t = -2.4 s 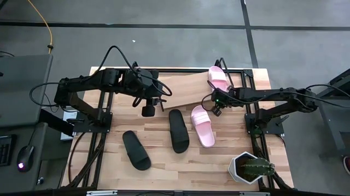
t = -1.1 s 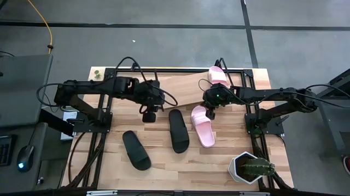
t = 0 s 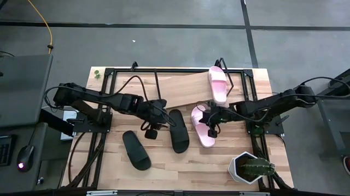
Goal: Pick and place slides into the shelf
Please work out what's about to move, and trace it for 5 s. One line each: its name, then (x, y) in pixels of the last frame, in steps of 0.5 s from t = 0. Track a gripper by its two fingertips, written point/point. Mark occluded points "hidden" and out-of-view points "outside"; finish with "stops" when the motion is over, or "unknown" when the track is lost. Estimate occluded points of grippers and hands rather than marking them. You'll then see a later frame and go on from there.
robot's right gripper: (199, 122)/(199, 122) (202, 128)/(202, 128) (201, 132)/(201, 132) (197, 132)/(197, 132) (198, 133)/(198, 133) (198, 133)/(198, 133) (198, 135)/(198, 131) (197, 133)/(197, 129) (201, 127)/(201, 123) (204, 121)/(204, 117) (204, 120)/(204, 116)

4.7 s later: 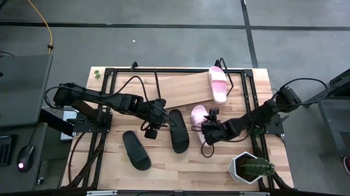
pink slide sandal: (202, 126) (202, 125) (202, 125) (202, 126) (203, 126) (203, 119) (203, 113) (203, 107) (203, 101) (202, 96) (202, 91)
robot's right gripper: (204, 120)/(204, 116) (204, 120)/(204, 116) (204, 120)/(204, 118) (204, 119)/(204, 119) (203, 120)/(203, 120) (206, 117)/(206, 117) (208, 107)/(208, 107) (205, 97)/(205, 97) (201, 90)/(201, 90) (202, 84)/(202, 84) (204, 82)/(204, 82)

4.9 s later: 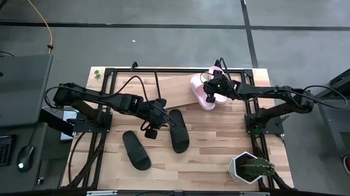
robot's left gripper: (168, 122)/(167, 126) (169, 122)/(168, 126) (169, 122)/(168, 126) (169, 122)/(168, 126) (169, 122)/(168, 126) (169, 122)/(168, 126) (169, 122)/(168, 126) (169, 122)/(168, 126) (169, 122)/(168, 125) (167, 118)/(167, 122) (161, 118)/(160, 122)
robot's right gripper: (204, 83)/(204, 83) (205, 80)/(205, 80) (204, 82)/(204, 82) (207, 82)/(207, 82) (206, 83)/(206, 82) (206, 83)/(207, 79) (205, 84)/(206, 78) (204, 86)/(206, 81) (200, 87)/(202, 82) (196, 97)/(197, 91) (192, 107)/(192, 101)

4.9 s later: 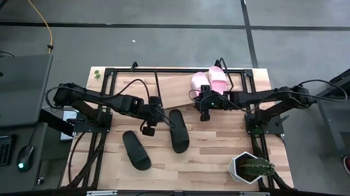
robot's left gripper: (162, 116)/(161, 120) (161, 124)/(160, 128) (161, 141)/(159, 145) (159, 146)/(158, 150) (160, 143)/(159, 147) stops
robot's right gripper: (193, 105)/(193, 99) (191, 114)/(191, 107) (191, 124)/(190, 118) (192, 133)/(192, 126) (190, 139)/(189, 132) (185, 140)/(184, 134) (181, 141)/(180, 136) (183, 143)/(183, 138) stops

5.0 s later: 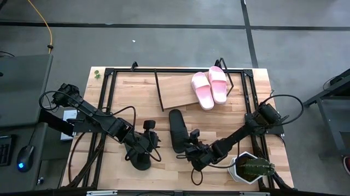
black slide sandal: (179, 131) (179, 131) (178, 130) (177, 130) (177, 130) (177, 130) (177, 131) (176, 136) (180, 136) (183, 132) (187, 121)
robot's right gripper: (184, 143)/(184, 138) (184, 142)/(183, 138) (183, 139)/(183, 135) (182, 136)/(182, 131) (182, 135)/(182, 132) (182, 135)/(182, 135) (182, 135)/(182, 135) (179, 139)/(179, 139) (184, 135)/(184, 135) (188, 131)/(188, 131) (191, 123)/(191, 123)

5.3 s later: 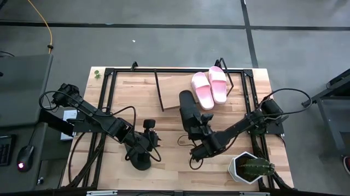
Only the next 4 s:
black slide sandal: (190, 112) (194, 102) (193, 95) (187, 92) (187, 91) stops
robot's right gripper: (194, 114)/(194, 114) (199, 102)/(199, 102) (203, 93)/(203, 93) (190, 86)/(190, 86) (192, 90)/(192, 90) (193, 90)/(193, 90) (191, 85)/(191, 85) (189, 90)/(189, 90) (192, 94)/(192, 94)

